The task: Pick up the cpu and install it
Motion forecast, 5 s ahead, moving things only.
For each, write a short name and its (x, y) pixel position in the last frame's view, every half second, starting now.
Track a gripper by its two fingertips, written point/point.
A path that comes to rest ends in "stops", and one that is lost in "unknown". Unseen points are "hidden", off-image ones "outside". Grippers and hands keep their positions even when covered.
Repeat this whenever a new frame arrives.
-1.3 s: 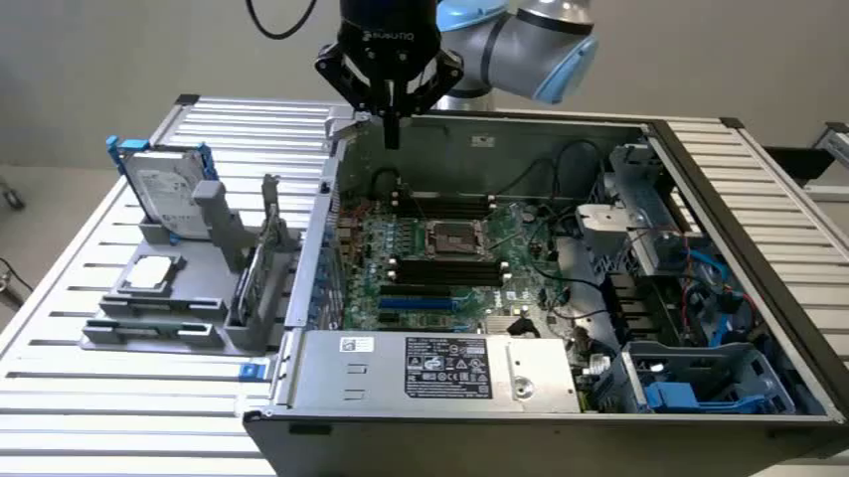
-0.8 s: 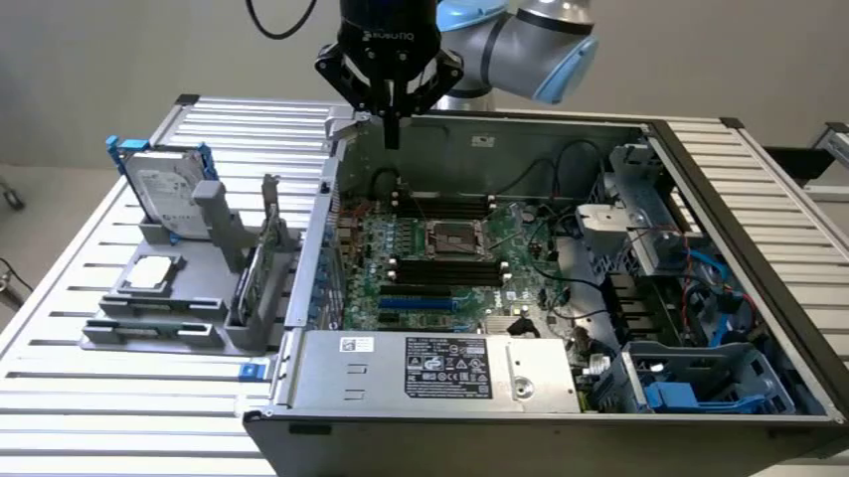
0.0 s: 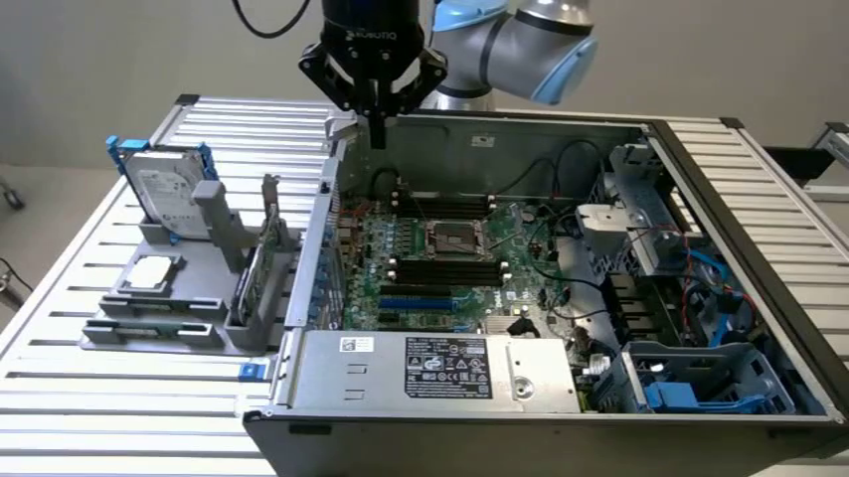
gripper: (380, 145)/(380, 145) (358, 146)/(357, 146) (335, 148)/(335, 148) (313, 151)/(312, 151) (290, 153)/(290, 153) (268, 156)/(267, 156) (246, 159)/(245, 159) (223, 162)/(223, 161) (202, 164)/(201, 164) (181, 167)/(181, 167) (162, 168)/(162, 168)

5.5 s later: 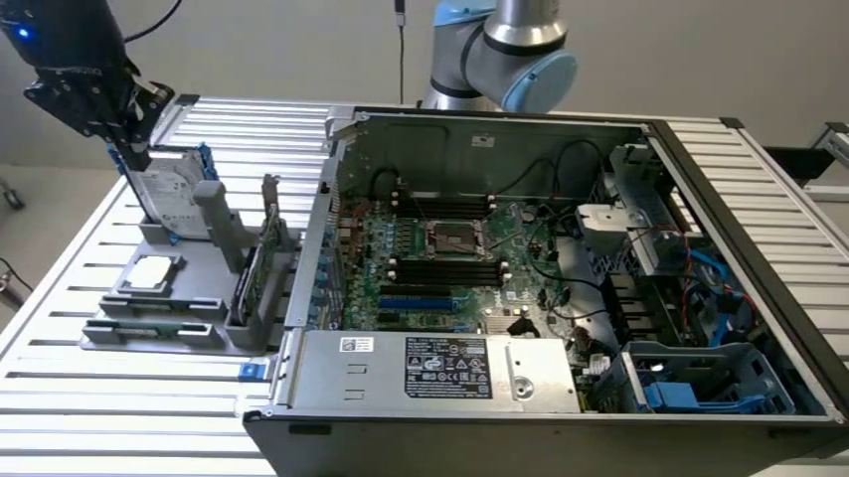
gripper: (144, 169)/(143, 169) (125, 170)/(124, 170) (120, 169)/(119, 169) (120, 169)/(119, 169) (119, 169)/(119, 169) (124, 170)/(115, 169) (134, 171)/(104, 169) (141, 177)/(100, 174) (143, 184)/(103, 181) (146, 191)/(106, 188) (148, 197)/(109, 195)

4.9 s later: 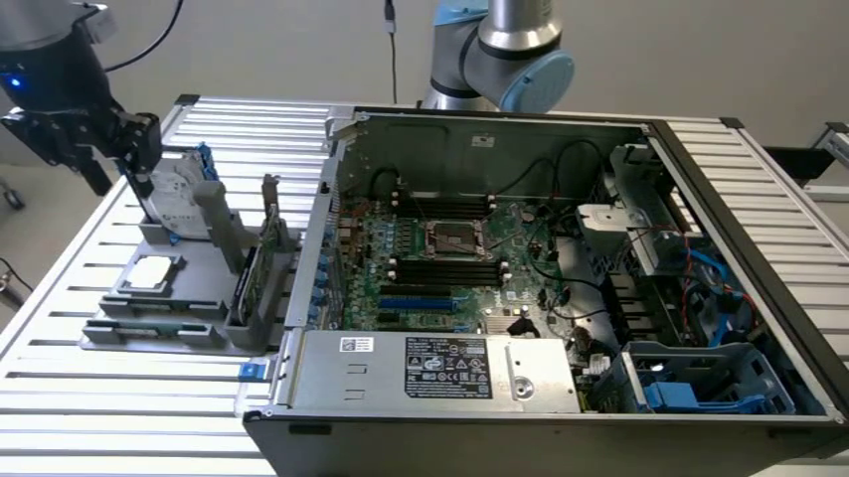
gripper: (148, 196)/(108, 193) (150, 202)/(111, 200) (152, 208)/(113, 206) (154, 214)/(116, 212) (159, 219)/(114, 218) (160, 225)/(116, 223) (161, 230)/(118, 229) (163, 236)/(119, 235) (164, 241)/(121, 240) (165, 247)/(123, 247) (166, 256)/(124, 255)

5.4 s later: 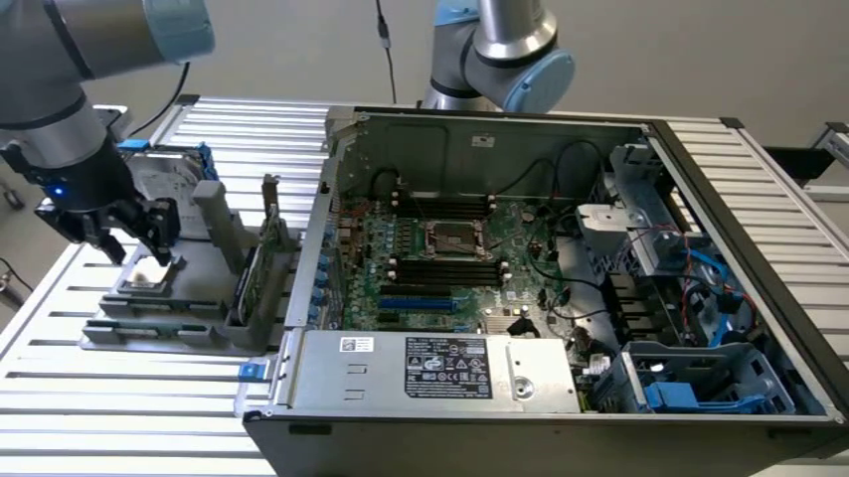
gripper: (166, 263)/(124, 263) (169, 268)/(127, 268) (171, 272)/(130, 272) stops

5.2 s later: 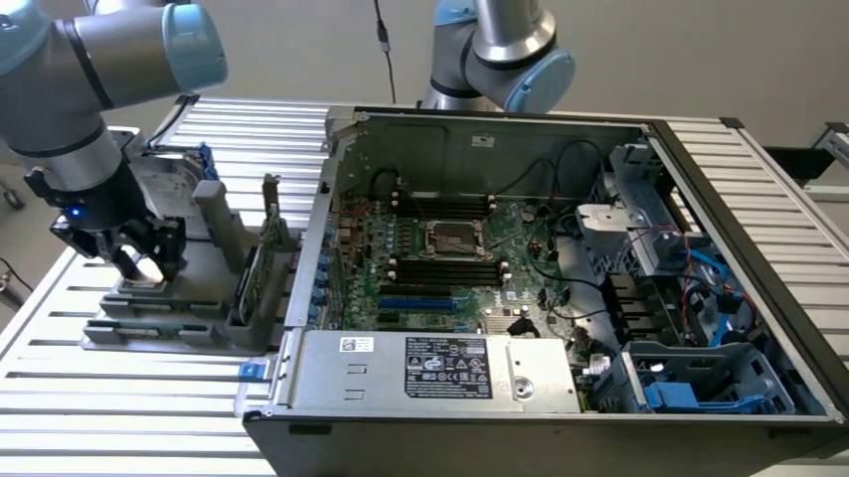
square silver CPU: (149, 272) (142, 262) (136, 251) (130, 241) (123, 231) (115, 217) (118, 204) (127, 190) (139, 176) (157, 168) (178, 164)
gripper: (170, 277)/(135, 276) (169, 274)/(133, 273) (162, 263)/(125, 262) (155, 251)/(117, 250) (148, 239)/(109, 238) (142, 226)/(102, 224) (145, 212)/(103, 210) (156, 197)/(112, 195) (170, 182)/(125, 180) (187, 173)/(142, 171) (209, 171)/(164, 169)

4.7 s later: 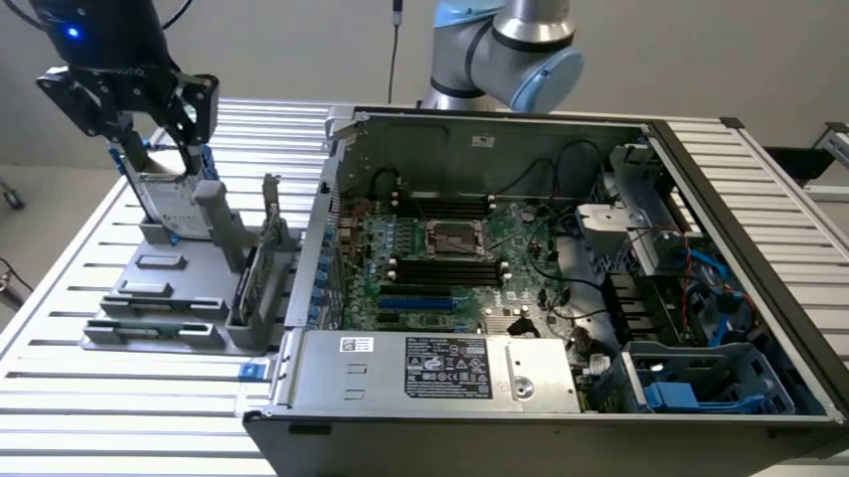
square silver CPU: (165, 164) (187, 163) (209, 161) (231, 158) (254, 154) (276, 150) (299, 147) (323, 147) (347, 146) (371, 146) (392, 147)
gripper: (196, 172)/(150, 170) (218, 171)/(172, 168) (240, 168)/(194, 166) (261, 163)/(216, 161) (283, 159)/(237, 156) (305, 154)/(260, 152) (328, 152)/(282, 150) (351, 151)/(305, 149) (373, 152)/(329, 149) (395, 153)/(353, 150) (415, 153)/(374, 151)

